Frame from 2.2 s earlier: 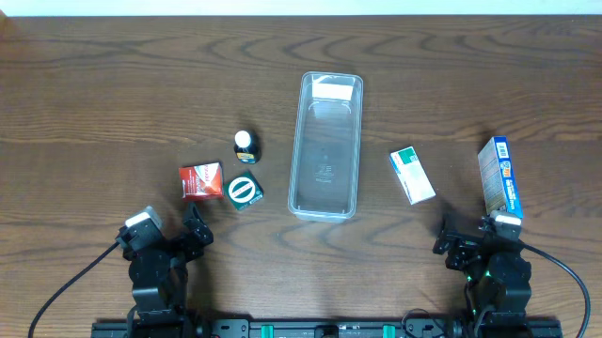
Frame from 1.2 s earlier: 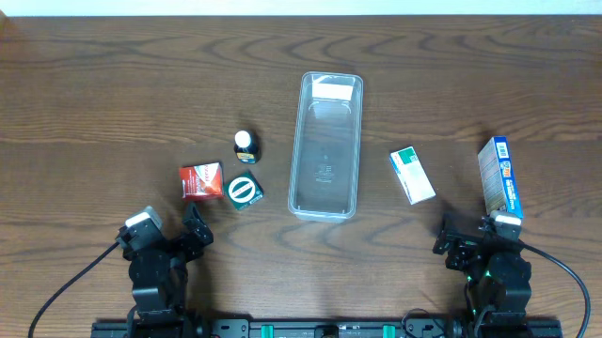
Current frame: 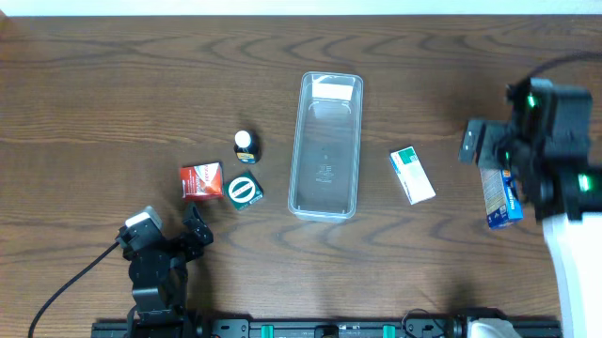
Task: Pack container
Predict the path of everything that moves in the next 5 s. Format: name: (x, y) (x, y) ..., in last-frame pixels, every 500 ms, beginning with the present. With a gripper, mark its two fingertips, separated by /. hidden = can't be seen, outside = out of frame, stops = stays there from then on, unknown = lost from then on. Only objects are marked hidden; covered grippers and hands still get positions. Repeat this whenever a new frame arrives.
blue Kool Fever box: (500, 181) (500, 181) (500, 181) (497, 188) (475, 160) (400, 120) (341, 110) (337, 129) (339, 140) (339, 140) (330, 137)
robot's right gripper: (469, 131)/(526, 139) (491, 149)/(541, 161) (484, 159)/(518, 166) (494, 175)/(504, 177) (498, 149)/(500, 149) (392, 104)/(393, 104) (335, 103)/(335, 103) (344, 119)/(344, 119) (340, 119)/(354, 121) (350, 120)/(350, 120) (342, 116)/(342, 116)

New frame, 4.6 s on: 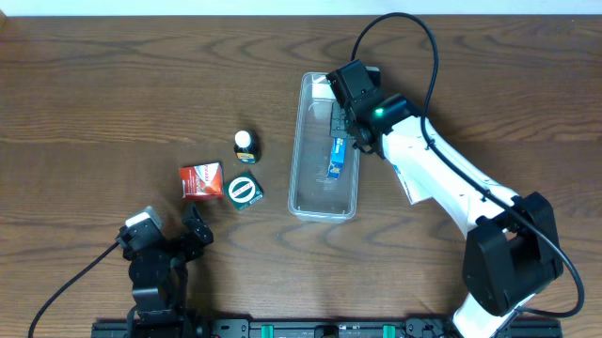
blue Kool Fever box: (339, 140) (328, 136) (325, 138) stops
white and green medicine box: (412, 175) (412, 175) (412, 175) (412, 175) (412, 175) (415, 168) (393, 146) (330, 121) (313, 125) stops
robot's right gripper: (352, 119)/(352, 119) (337, 114)/(337, 114) (348, 97)/(354, 96) (411, 139)/(446, 140) (395, 174)/(428, 170) (406, 181)/(423, 180) (395, 122)/(409, 123) (314, 116)/(326, 118) (303, 110)/(337, 112) (447, 107)/(495, 128) (480, 139)/(526, 168)

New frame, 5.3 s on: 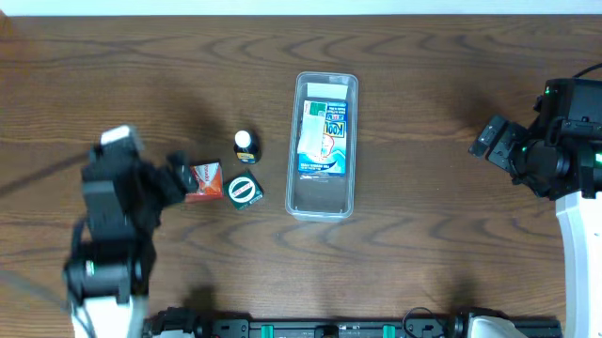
red medicine box: (201, 181) (201, 181) (201, 182) (200, 183) (198, 183) (188, 173) hidden hidden hidden hidden hidden
robot's left gripper: (129, 169)/(181, 152) (167, 170)/(211, 161) (174, 183)/(216, 176) (178, 186)/(220, 182) (178, 189)/(213, 185) (170, 171)/(208, 169) (258, 160)/(294, 171) (302, 174)/(333, 183) (308, 186)/(342, 194) (302, 191)/(343, 200) (299, 179)/(340, 189)

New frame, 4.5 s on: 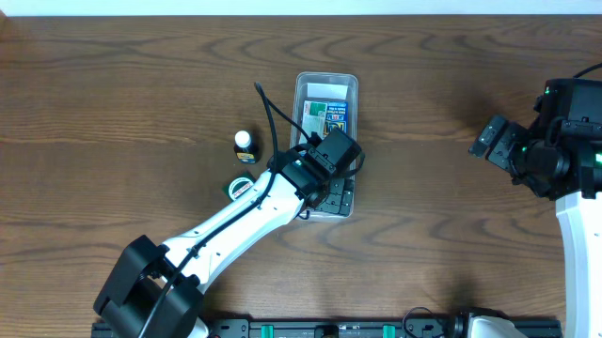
small dark bottle with white cap: (245, 147) (245, 147) (245, 147) (245, 147) (245, 147) (245, 150) (245, 153) hidden hidden (310, 163) (310, 164)
robot's left gripper: (302, 191)/(343, 200) (299, 179)/(340, 189) (213, 123)/(261, 123) (215, 129)/(251, 132) (227, 133)/(250, 135) (237, 135)/(250, 136) (234, 146)/(246, 147) (263, 130)/(276, 133) (306, 140)/(318, 144) (307, 150)/(318, 153) (303, 154)/(314, 157)

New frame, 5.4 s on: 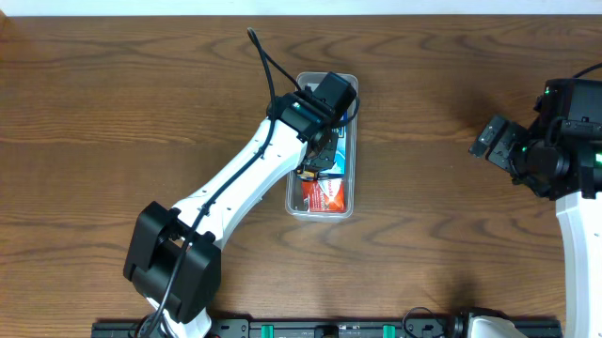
blue Kool Fever box: (323, 138) (320, 141) (328, 121) stops
red medicine box: (324, 194) (316, 200) (321, 178) stops
clear plastic container: (322, 146) (318, 149) (325, 129) stops
robot's left gripper: (304, 155)/(315, 157) (296, 172)/(307, 175) (298, 152)/(311, 155) (296, 160)/(310, 163) (297, 142)/(321, 148) (285, 144)/(312, 150) (287, 150)/(314, 155) (290, 157)/(311, 162) (295, 156)/(311, 160) (285, 156)/(313, 163) (292, 162)/(316, 169)

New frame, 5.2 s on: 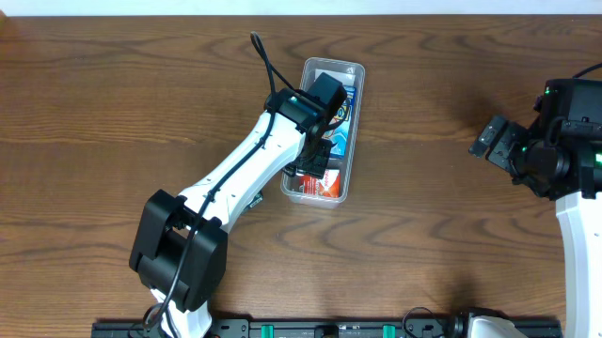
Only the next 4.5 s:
blue Kool Fever box: (328, 121) (328, 121) (328, 121) (328, 121) (329, 115) (331, 109) stops
red medicine box: (320, 182) (320, 182) (320, 182) (320, 182) (320, 176) (320, 170) stops
clear plastic container: (324, 131) (324, 131) (324, 131) (324, 131) (325, 126) (325, 121) stops
robot's left gripper: (292, 163)/(316, 169) (290, 168)/(311, 173) (292, 168)/(312, 173) (297, 168)/(308, 170) (297, 155)/(307, 159) (302, 138)/(312, 142) (301, 119)/(327, 130) (260, 131)/(295, 142) (205, 166)/(242, 155) (214, 203)/(248, 179)

